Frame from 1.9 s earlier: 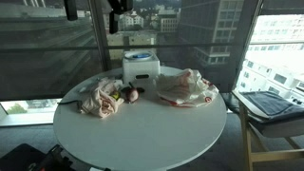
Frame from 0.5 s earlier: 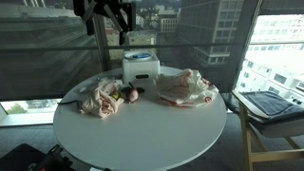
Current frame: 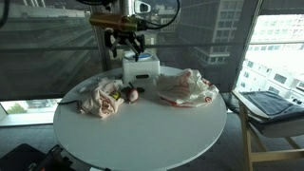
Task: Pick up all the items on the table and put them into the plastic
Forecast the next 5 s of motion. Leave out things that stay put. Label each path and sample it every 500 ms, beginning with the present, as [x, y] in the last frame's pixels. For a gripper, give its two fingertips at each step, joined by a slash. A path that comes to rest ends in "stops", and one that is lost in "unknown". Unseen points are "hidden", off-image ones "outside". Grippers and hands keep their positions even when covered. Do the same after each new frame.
red and pink plush toy: [132, 94] [132, 94] [132, 94] [132, 94] [132, 94] [132, 94] [132, 94] [135, 90] [154, 66] [165, 75] [174, 76]
gripper: [137, 61]/[117, 57] [143, 67]/[125, 63] [146, 76]/[129, 73] [151, 81]/[136, 77] [146, 88]/[132, 84] [142, 94]/[127, 92] [137, 97]/[127, 96] [136, 94]/[133, 93] [155, 66]/[152, 66] [166, 74]/[163, 73] [173, 77]/[170, 76]

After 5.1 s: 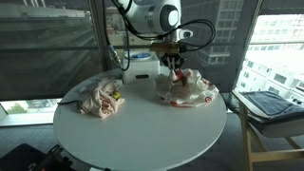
red and pink plush toy: [177, 76] [182, 77] [183, 85] [180, 87] stops
pink cloth: [102, 103] [102, 103] [102, 103] [102, 103] [102, 103] [102, 103] [102, 104] [103, 104] [105, 105] [120, 110] [132, 104]
yellow tub with pink lid: [115, 95] [115, 95] [115, 95] [115, 95] [115, 95] [115, 95] [115, 95] [116, 95] [116, 95] [127, 98] hidden
gripper: [176, 75]/[173, 75] [182, 76]/[179, 75] [184, 85]/[181, 85] [177, 89]/[171, 87] [160, 79]/[146, 76] [117, 90]/[101, 88] [97, 104]/[79, 106] [108, 99]/[92, 105] [110, 103]/[103, 106] [123, 108]/[121, 109] [131, 96]/[129, 97]

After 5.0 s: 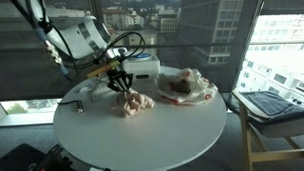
pink cloth: [132, 104] [130, 99] [129, 94] [128, 91] [128, 94] [129, 95] [130, 95] [137, 86] [150, 71] [161, 67] [168, 72]
yellow tub with pink lid: hidden hidden hidden [184, 133] [177, 150] [169, 160] [146, 169] hidden hidden hidden hidden
gripper: [131, 96]/[129, 97] [128, 90]/[126, 90] [127, 85]/[126, 86] [126, 81]/[117, 82] [128, 86]/[114, 88] [128, 93]/[115, 97] [125, 95]/[120, 96] [132, 84]/[129, 85] [148, 64]/[144, 65] [158, 62]/[155, 63] [171, 67]/[167, 68]

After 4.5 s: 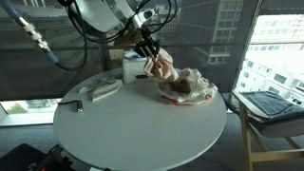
pink cloth: [161, 67] [168, 72] [175, 77] [181, 83] [181, 87] [181, 86] [181, 86] [181, 86] [181, 86] [180, 86] [175, 87]
white and red plastic bag: [186, 87] [186, 88] [186, 88] [187, 89] [187, 90] [187, 89] [187, 89] [187, 89] [187, 89] [186, 89] [178, 89]
gripper: [158, 61]/[154, 62] [170, 67]/[166, 68] [178, 69]/[174, 70] [180, 81]/[176, 81] [181, 82]/[172, 83] [175, 67]/[161, 71] [158, 72]/[144, 76] [165, 79]/[152, 82] [166, 81]/[153, 83] [157, 84]/[151, 84] [149, 86]/[149, 86]

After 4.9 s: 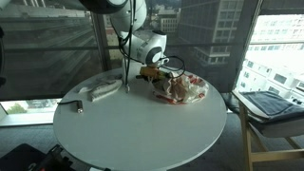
pink cloth: [176, 87] [167, 89] [159, 92] [151, 94] stops
white and red plastic bag: [180, 89] [171, 92] [162, 95] [155, 97] stops
gripper: [150, 86]/[150, 86] [143, 82]/[142, 81] [132, 81]/[131, 81] [126, 95]/[123, 95] [122, 86]/[110, 88] [111, 78]/[96, 82] [103, 84]/[89, 89] [107, 88]/[94, 92] [111, 92]/[99, 94] [107, 92]/[103, 92] [110, 81]/[108, 82]

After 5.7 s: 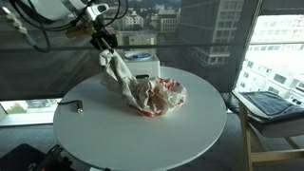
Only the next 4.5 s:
white towel: [114, 72] [119, 57] [144, 56] [149, 67] [150, 81] [151, 90] [151, 94] [151, 96] stops
gripper: [114, 54]/[111, 54] [118, 28]/[116, 28] [135, 15]/[133, 16] [143, 34]/[141, 35] [148, 50]/[146, 51] [146, 77]/[143, 77] [143, 94]/[141, 94] [136, 89]/[127, 89] [115, 73]/[102, 78] [105, 84]/[90, 89]

